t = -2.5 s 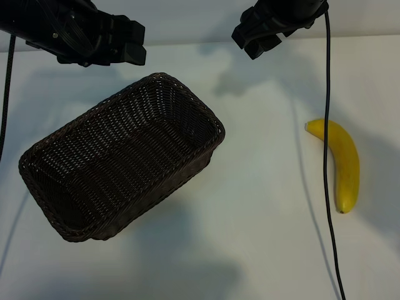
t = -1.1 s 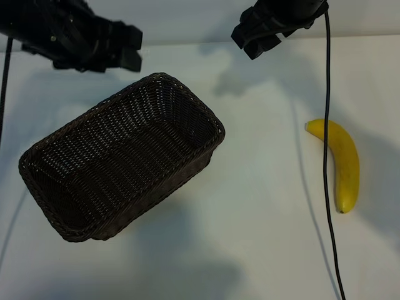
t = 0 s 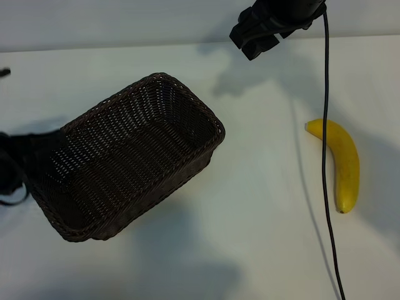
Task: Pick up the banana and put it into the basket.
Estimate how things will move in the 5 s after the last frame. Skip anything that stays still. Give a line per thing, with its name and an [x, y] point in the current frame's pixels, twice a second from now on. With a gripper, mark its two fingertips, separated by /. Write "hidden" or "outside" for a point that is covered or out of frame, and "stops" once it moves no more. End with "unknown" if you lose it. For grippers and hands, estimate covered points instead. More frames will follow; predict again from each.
dark brown wicker basket: [122, 156] [122, 156] [122, 156] [123, 156] [128, 156] [141, 158] [143, 157] [143, 133] [150, 115] [167, 119] [174, 125]
robot's left gripper: [19, 182]/[51, 169] [23, 207]/[53, 191] [29, 212]/[56, 195] [47, 212]/[73, 196] [63, 211]/[72, 206] [72, 201]/[79, 197] [63, 180]/[71, 178] [59, 152]/[67, 150] [65, 124]/[72, 123] [95, 129]/[102, 128] [100, 134]/[107, 133]

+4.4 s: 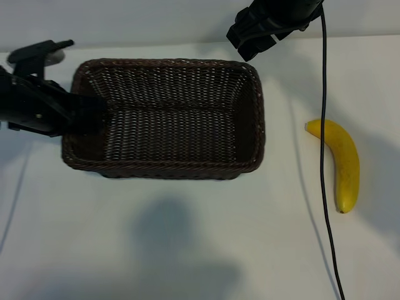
dark brown wicker basket: [166, 118] [174, 124] [175, 127] [176, 128] [177, 130] [179, 130] stops
robot's left gripper: [90, 127]/[97, 126] [100, 134]/[106, 133] [101, 136]/[107, 135] [102, 139]/[109, 138] [95, 145]/[121, 139] [91, 133]/[117, 127] [76, 123]/[104, 117] [44, 108]/[76, 103] [36, 89]/[69, 85] [33, 90]/[67, 87] [17, 79]/[53, 77]

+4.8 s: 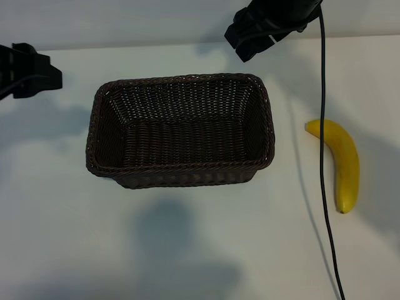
robot's left gripper: [22, 82]/[57, 79] [17, 79]/[53, 77] [17, 79]/[53, 77] [17, 79]/[53, 77] [17, 79]/[53, 77] [17, 79]/[53, 77] [17, 83]/[53, 81] [17, 84]/[53, 82] stops
robot's right gripper: [245, 54]/[272, 37] [267, 26]/[298, 7] [333, 56]/[367, 38] [337, 113]/[367, 96] [344, 120]/[374, 108] [334, 128]/[364, 116] [328, 141]/[357, 131] [329, 147]/[357, 137] [329, 141]/[357, 132] [328, 157]/[355, 148] [327, 162]/[354, 153]

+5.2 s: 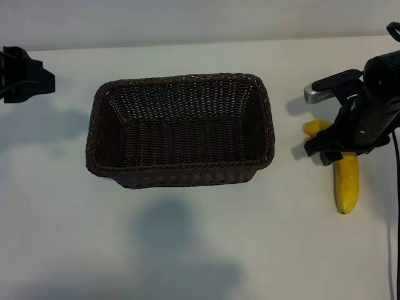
yellow banana: [340, 161] [340, 161] [340, 161] [340, 161] [340, 161] [338, 163] [341, 158] [344, 149] [347, 140] [343, 130] [324, 125]
robot's right gripper: [327, 161]/[353, 152] [325, 158]/[352, 150] [325, 158]/[352, 149] [325, 162]/[352, 153] [325, 167]/[351, 159] [328, 165]/[346, 159] [328, 164]/[346, 158] [333, 145]/[353, 139] [335, 144]/[355, 138] [338, 123]/[358, 117] [337, 119]/[357, 113]

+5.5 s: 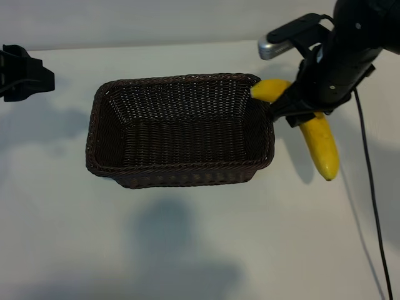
yellow banana: [305, 121] [293, 119] [281, 114] [266, 113] [249, 122] [225, 126] [199, 129] [188, 121] [186, 119] [189, 132] [188, 143]
robot's right gripper: [294, 122]/[312, 112] [290, 116]/[309, 107] [262, 111]/[280, 100] [252, 129]/[263, 112] [241, 135]/[248, 117] [215, 136]/[221, 117] [188, 139]/[193, 120] [180, 126]/[185, 107] [178, 128]/[182, 108] [181, 140]/[184, 122] [181, 154]/[184, 136]

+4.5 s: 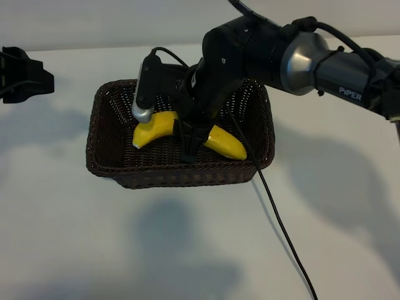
yellow banana: [189, 131] [188, 143] [187, 146] [187, 149] stops
robot's left gripper: [15, 85]/[49, 83] [15, 84]/[49, 83] [15, 85]/[49, 83] [15, 85]/[49, 83] [15, 85]/[49, 83] [14, 84]/[49, 84] [14, 84]/[49, 84] [14, 84]/[49, 84] [15, 84]/[49, 84] [13, 73]/[48, 73] [14, 73]/[49, 73]
robot's right gripper: [181, 140]/[184, 121] [181, 153]/[185, 135] [180, 156]/[184, 138] [181, 161]/[186, 135] [180, 151]/[187, 125] [180, 120]/[192, 93] [197, 106]/[214, 83] [222, 77]/[246, 56] [238, 65]/[265, 47] stops

